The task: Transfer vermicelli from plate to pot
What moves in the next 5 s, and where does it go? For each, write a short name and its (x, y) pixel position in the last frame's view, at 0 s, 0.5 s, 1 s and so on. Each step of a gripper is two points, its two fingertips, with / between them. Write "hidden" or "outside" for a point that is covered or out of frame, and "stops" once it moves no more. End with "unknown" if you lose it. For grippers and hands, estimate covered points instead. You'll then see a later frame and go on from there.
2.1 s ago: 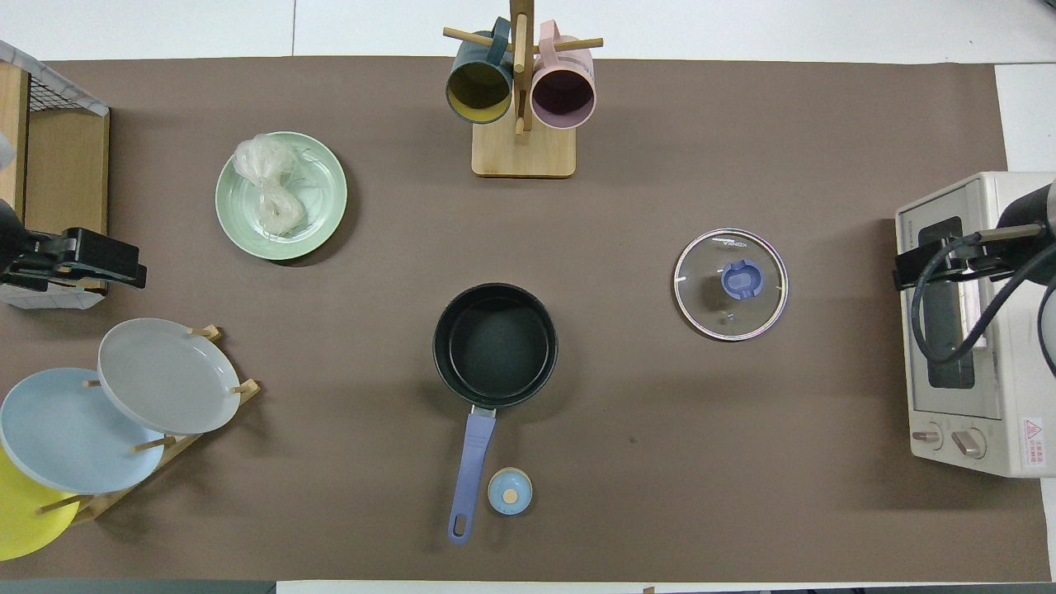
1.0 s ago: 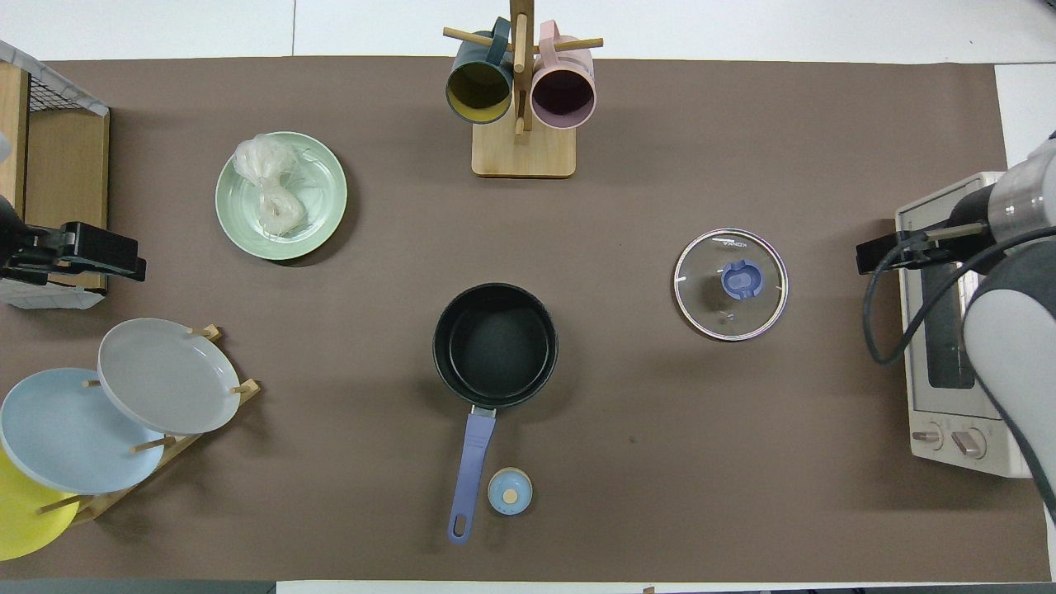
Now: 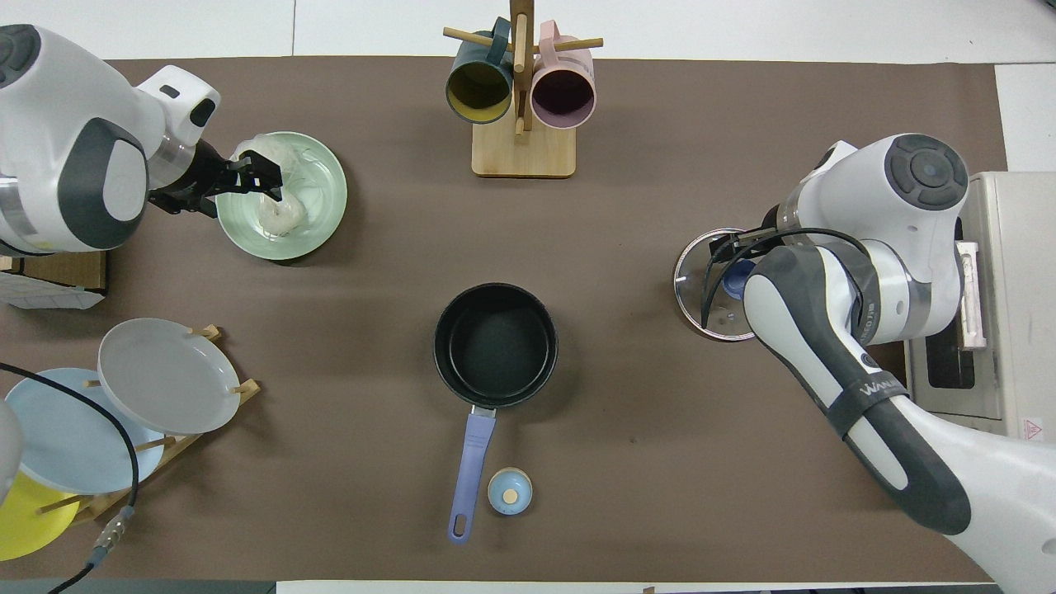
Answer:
white vermicelli bundle: (272, 185) (272, 185) (270, 184) (265, 184) (307, 250) (455, 348) (498, 369) (505, 356) (493, 346) stops
glass lid with blue knob: (731, 284) (731, 284) (731, 285) (729, 297) (729, 297) (729, 297) (729, 296) (729, 294) (706, 276) (600, 306) (525, 332)
robot's left gripper: (285, 180)/(230, 199) (288, 167)/(237, 188) (271, 174)/(255, 179) (247, 159)/(232, 166) (298, 223)/(279, 233) (479, 345)/(462, 351) (494, 336)/(478, 343) (501, 331)/(487, 337) (449, 284)/(389, 307) (200, 260)/(115, 276) (176, 267)/(88, 278)
robot's right gripper: (763, 252)/(706, 263) (758, 262)/(702, 276) (751, 266)/(710, 277) (742, 268)/(717, 275) (750, 264)/(710, 276) (762, 273)/(708, 289) (750, 282)/(714, 293) (747, 279)/(712, 290) (716, 261)/(677, 272) (606, 294)/(565, 297) (540, 323)/(498, 323)

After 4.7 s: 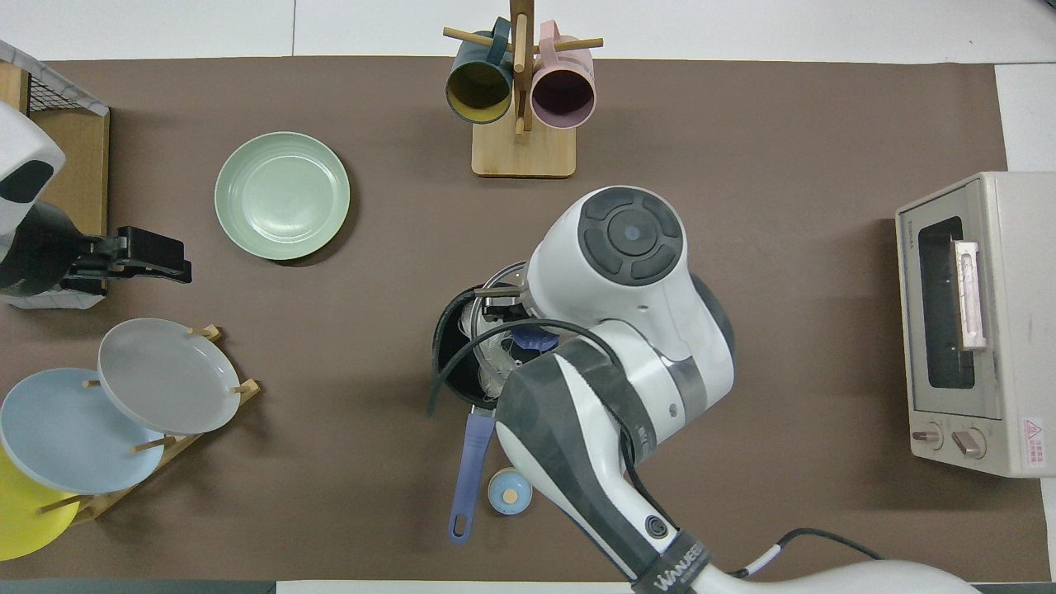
glass lid with blue knob: (533, 327) (519, 336) (504, 342) (499, 343) stops
robot's right gripper: (556, 315)/(514, 315) (539, 326)/(498, 325) (520, 336)/(480, 331) (517, 334)/(478, 330) (515, 336)/(477, 330) (509, 337)/(467, 330) (524, 333)/(461, 323) (680, 250)/(607, 243) (914, 260)/(824, 255) (978, 270)/(890, 273) (986, 278)/(898, 284)

